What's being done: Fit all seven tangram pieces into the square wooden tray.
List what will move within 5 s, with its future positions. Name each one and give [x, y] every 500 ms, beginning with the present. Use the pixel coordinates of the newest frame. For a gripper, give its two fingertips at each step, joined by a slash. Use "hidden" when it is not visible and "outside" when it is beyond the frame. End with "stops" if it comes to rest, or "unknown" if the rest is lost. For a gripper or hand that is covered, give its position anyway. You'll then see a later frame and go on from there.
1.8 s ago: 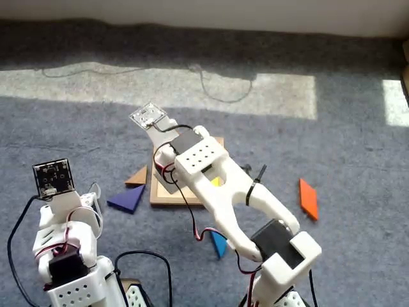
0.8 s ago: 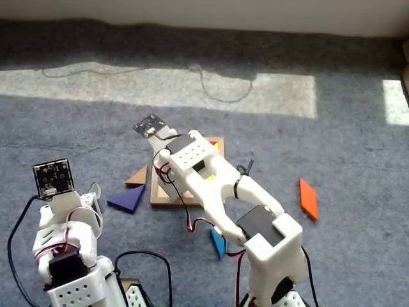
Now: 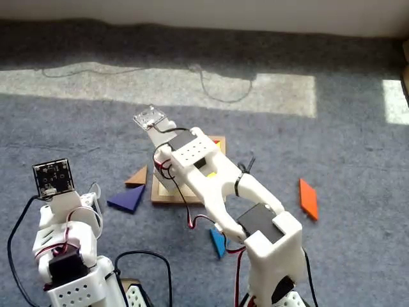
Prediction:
brown triangle piece: [138, 177] [138, 177] [138, 177] [138, 177] [138, 177] [134, 175] [135, 170] [141, 164] stops
left gripper: [78, 208]/[86, 206] [77, 207]/[86, 205] [81, 203]/[90, 203] [101, 190]/[115, 195] [121, 177]/[139, 188] [126, 175]/[141, 184] [128, 170]/[141, 178] [132, 162]/[144, 169] [124, 160]/[137, 166] [118, 159]/[133, 165] [117, 162]/[130, 168]
right gripper: [169, 191]/[186, 178] [208, 196]/[228, 185] [241, 200]/[263, 191] [248, 203]/[271, 196] [255, 205]/[278, 201] [257, 206]/[280, 201] stops

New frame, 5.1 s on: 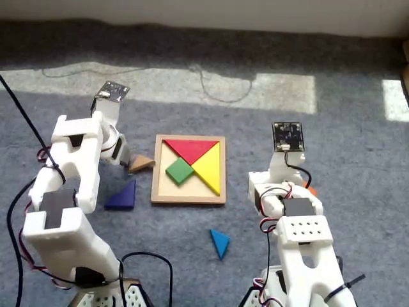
green square piece: [180, 171] [181, 171] [185, 180] [185, 180] [183, 178] [183, 178] [182, 175] [178, 164] stops
brown triangle piece: [141, 164] [164, 162] [173, 158] [174, 157] [173, 153] hidden hidden hidden [169, 149] stops
left gripper: [116, 162]/[128, 168] [142, 161]/[154, 168] [152, 148]/[166, 155] [150, 168]/[163, 175] [144, 142]/[158, 145] [162, 159]/[176, 164] [174, 170]/[188, 177] [165, 158]/[178, 164] [163, 141]/[177, 147] [157, 142]/[171, 149] [137, 170]/[153, 180]
right gripper: [259, 206]/[282, 202] [259, 206]/[282, 202] [259, 206]/[282, 202] [259, 206]/[282, 202] [259, 206]/[282, 202] [261, 206]/[284, 202] [263, 205]/[286, 202] [263, 205]/[286, 202] [263, 205]/[286, 202] [266, 205]/[289, 202] [268, 204]/[291, 202]

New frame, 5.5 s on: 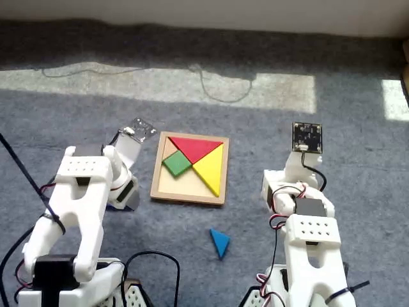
purple triangle piece: [124, 198] [128, 191] [133, 185] [137, 179] [159, 176] [171, 175] [176, 175] [181, 175] [176, 177] [172, 179] [167, 181]
left gripper: [118, 198]/[134, 210] [122, 192]/[137, 201] [127, 186]/[139, 191] [132, 180]/[141, 182] [155, 177]/[164, 178] [163, 176]/[174, 176] [161, 177]/[177, 175] [160, 178]/[180, 175] [156, 177]/[179, 176] [153, 177]/[178, 178] [150, 176]/[176, 180]

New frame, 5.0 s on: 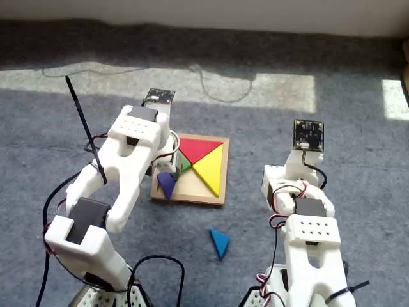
left gripper: [150, 176]/[176, 180] [144, 171]/[173, 177] [142, 178]/[167, 189] [151, 197]/[158, 201] [154, 193]/[160, 197] [160, 193]/[166, 197] [165, 183]/[172, 186] [175, 182]/[182, 185] [194, 202]/[201, 207] [210, 225]/[219, 231] [210, 230]/[222, 238]
right gripper: [272, 201]/[295, 200] [272, 201]/[295, 200] [272, 201]/[295, 200] [272, 201]/[295, 200] [272, 201]/[295, 200] [272, 201]/[295, 200] [272, 201]/[295, 200] [275, 201]/[298, 201] [283, 200]/[305, 202] [288, 200]/[310, 203] [288, 200]/[310, 203]

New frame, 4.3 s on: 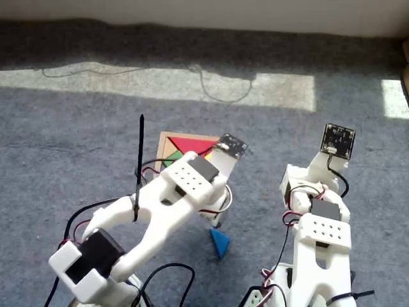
blue triangle piece: [219, 242] [219, 242] [218, 242] [218, 242] [220, 235] hidden hidden [220, 221] hidden hidden hidden
left gripper: [210, 223]/[217, 228] [210, 228]/[220, 235] [209, 233]/[224, 243] [209, 239]/[227, 251] [215, 237]/[229, 249] [206, 227]/[221, 239] [206, 221]/[224, 232] [206, 217]/[224, 227] [204, 220]/[221, 231] [198, 227]/[215, 240] [195, 230]/[212, 244]

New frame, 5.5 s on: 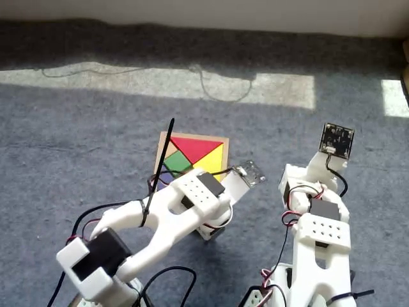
green square piece: [177, 164] [177, 164] [177, 164] [177, 164] [177, 164] hidden hidden hidden [171, 153] hidden hidden
purple triangle piece: [167, 183] [167, 183] hidden hidden hidden hidden [167, 183] [162, 174] [160, 171] stops
square wooden tray: [190, 169] [190, 169] [190, 169] [190, 169] [190, 169] [190, 169] [190, 168] [185, 161] stops
left gripper: [196, 227]/[212, 240] [199, 226]/[206, 234] [195, 218]/[202, 224] [194, 207]/[202, 213] [194, 197]/[202, 202] [192, 191]/[202, 196] [190, 185]/[203, 191] [180, 174]/[193, 180] [159, 158]/[173, 161] [167, 163]/[181, 167] [180, 173]/[192, 178]

